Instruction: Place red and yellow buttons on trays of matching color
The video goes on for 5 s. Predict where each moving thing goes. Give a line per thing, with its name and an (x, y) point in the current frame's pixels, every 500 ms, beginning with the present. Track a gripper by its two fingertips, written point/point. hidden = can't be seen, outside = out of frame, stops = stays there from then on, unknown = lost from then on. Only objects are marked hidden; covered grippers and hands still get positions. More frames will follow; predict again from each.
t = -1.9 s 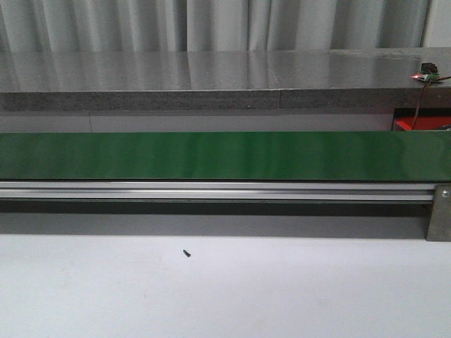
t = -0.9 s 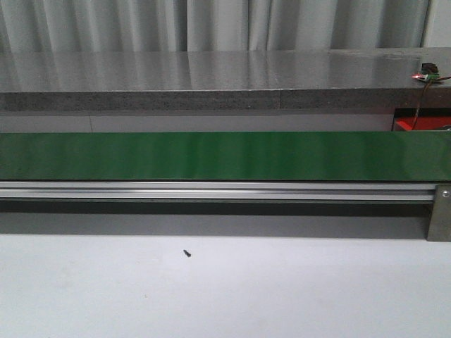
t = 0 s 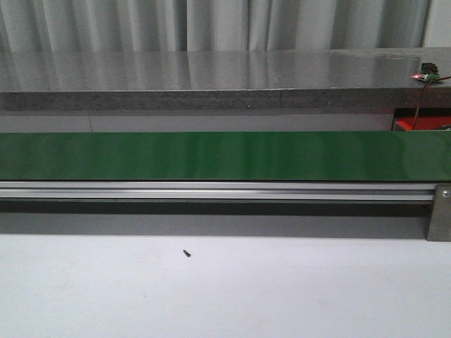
red mushroom push button: hidden hidden hidden (1, 146) (5, 140) (16, 139) (33, 138) (53, 138) (73, 138) (91, 138) (108, 138)
robot's right gripper: outside outside outside outside outside outside outside outside outside (317, 32)/(317, 32) (164, 65)/(206, 68)

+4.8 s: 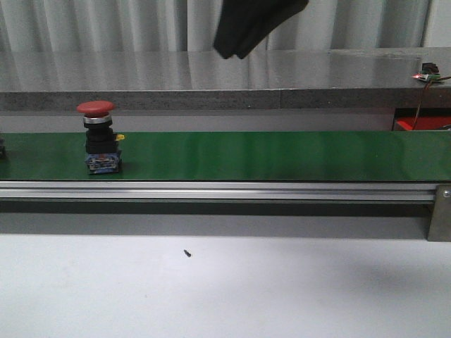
red mushroom push button: (101, 138) (118, 138) (148, 128) (226, 80) (303, 32) (423, 38) (450, 82) (450, 113) hidden hidden hidden
red mushroom push button: (1, 143) (6, 136) (13, 129) (27, 129) (41, 129) (56, 129) (71, 128) (85, 128) (99, 128) (115, 128) (131, 128)
robot's right gripper: (227, 51)/(240, 53) (109, 86)/(156, 86) (114, 135)/(155, 126) (132, 127)/(156, 123) (264, 24)/(285, 24) (427, 17)/(449, 19) outside outside (449, 131)/outside outside outside

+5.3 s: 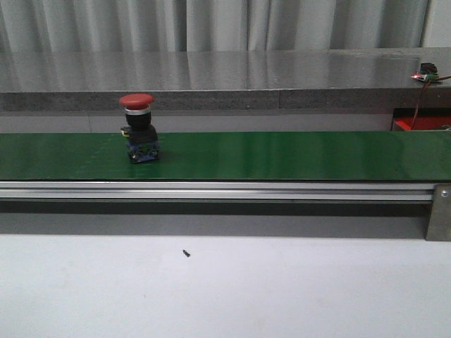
red mushroom push button: (140, 128) (157, 128) (175, 128) (191, 128) (208, 128) (222, 128) (231, 127) (280, 73) hidden hidden hidden
robot's right gripper: outside (386, 57)/(428, 55) (266, 89)/(308, 91) (217, 119)/(259, 120) (209, 138)/(249, 137) (206, 150)/(245, 149) (214, 148)/(237, 147) (260, 94)/(283, 93) (418, 68)/(443, 69) outside outside

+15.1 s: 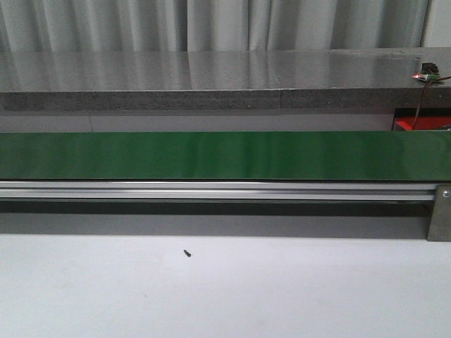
yellow mushroom push button: hidden hidden (0, 142) (4, 130) (14, 127) (29, 126) (46, 126) (62, 126) (78, 126) (96, 126) (109, 126)

